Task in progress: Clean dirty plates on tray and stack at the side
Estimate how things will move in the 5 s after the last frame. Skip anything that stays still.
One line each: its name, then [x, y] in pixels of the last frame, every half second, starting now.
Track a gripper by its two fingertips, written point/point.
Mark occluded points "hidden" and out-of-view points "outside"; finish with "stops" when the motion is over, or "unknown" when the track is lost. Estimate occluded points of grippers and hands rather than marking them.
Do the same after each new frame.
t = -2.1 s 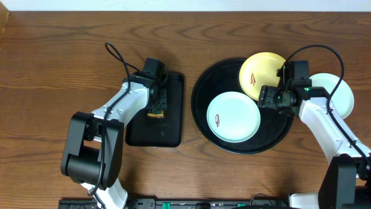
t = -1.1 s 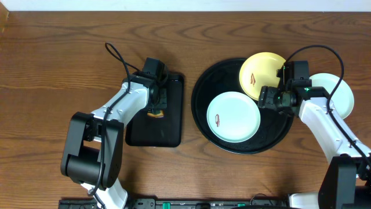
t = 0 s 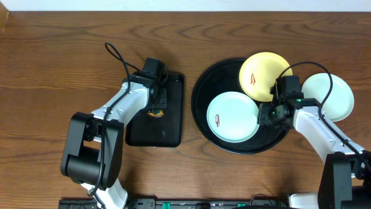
yellow and green sponge: [156, 109] [156, 109] [156, 109] [156, 109] [156, 109] [156, 109] [156, 109] [156, 109] [155, 106] [151, 98] [150, 99]
robot's left gripper: [154, 104]/[156, 104] [154, 104]/[156, 104] [154, 104]/[156, 104] [154, 104]/[156, 104] [154, 104]/[156, 104] [154, 104]/[156, 104] [154, 104]/[156, 104] [153, 104]/[158, 103] [154, 104]/[156, 104] [149, 91]/[150, 91] [147, 93]/[148, 93]
robot's right gripper: [259, 117]/[273, 120] [259, 117]/[269, 119] [255, 119]/[262, 120] [257, 119]/[257, 119] stops

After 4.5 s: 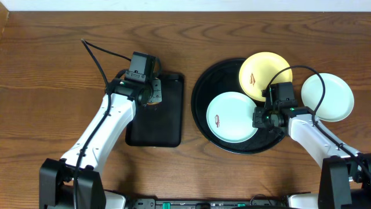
yellow and green sponge: [151, 98] [150, 99] [154, 101] [153, 95] [200, 94] [222, 101] [225, 107] [220, 114] [219, 119] [222, 123] [230, 108]
robot's left gripper: [149, 91]/[150, 91] [147, 93]/[148, 93] [151, 95]/[153, 95] [151, 88]/[153, 89] [195, 79]/[196, 80] [219, 110]/[220, 110] [221, 107]/[222, 107] [216, 110]/[217, 110] [217, 114]/[218, 114] [223, 119]/[224, 119] [234, 112]/[235, 112]

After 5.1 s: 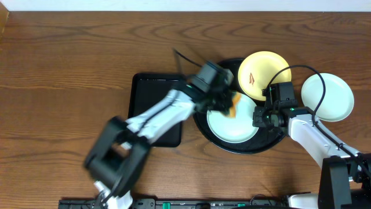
yellow and green sponge: [232, 105] [170, 94] [159, 108] stops
pale mint plate: [233, 117] [233, 117] [233, 117] [233, 117] [233, 117] [233, 117] [233, 117] [242, 103] [248, 95] [237, 72] [244, 71]
robot's left gripper: [230, 101]/[231, 101] [168, 93]/[169, 93] [156, 103]/[161, 103] [147, 103]/[168, 102] stops
robot's right gripper: [259, 117]/[259, 117] [258, 117]/[258, 117] [257, 117]/[260, 118] [255, 117]/[261, 118] [257, 117]/[259, 118] [257, 117]/[259, 117] [258, 118]/[258, 118] [268, 100]/[268, 100] [273, 90]/[273, 90] [256, 67]/[256, 67] [254, 65]/[254, 65]

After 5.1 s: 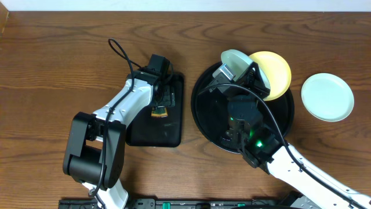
pale mint plate: [246, 72] [243, 72] [238, 77] [275, 71] [335, 82] [326, 91] [326, 94] stops
yellow plate: [264, 76] [264, 76] [264, 76] [264, 76] [264, 76] [264, 76] [264, 76] [264, 76] [264, 76] [260, 83] [252, 97]
robot's right gripper: [255, 65]/[255, 65] [255, 66]/[255, 66] [249, 76]/[249, 76] [314, 74]/[314, 74] [361, 106]/[361, 106] [341, 100]/[346, 106] [314, 60]/[326, 63] [292, 61]/[302, 60] [287, 67]/[290, 67] [283, 77]/[283, 77] [274, 97]/[274, 97]

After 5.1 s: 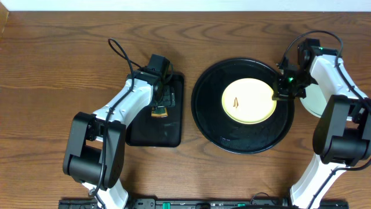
robot's left gripper: [146, 103]/[168, 102] [146, 103]/[168, 102] [146, 103]/[168, 102] [147, 102]/[169, 100] [150, 96]/[170, 94] [150, 99]/[166, 98] [150, 97]/[166, 95] [148, 103]/[163, 102] [150, 108]/[158, 108] [146, 97]/[166, 96] [156, 91]/[158, 91]
robot's right gripper: [274, 99]/[274, 99] [269, 103]/[270, 103] [263, 101]/[268, 102] [266, 104]/[268, 104] stops

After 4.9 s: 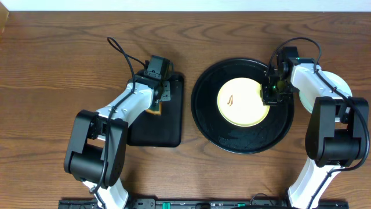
yellow and green sponge: [154, 107] [155, 106] [155, 106] [155, 106] [155, 106] [155, 105] [154, 99] [154, 97] [154, 96] [153, 98] [154, 100]
robot's left gripper: [156, 93]/[158, 93] [146, 101]/[161, 101] [146, 100]/[161, 100] [150, 99]/[159, 99] [153, 99]/[156, 99] [153, 95]/[154, 95] [151, 92]/[152, 92] [151, 90]/[152, 90] [151, 89]/[153, 89] [150, 91]/[152, 91] [153, 96]/[154, 96]

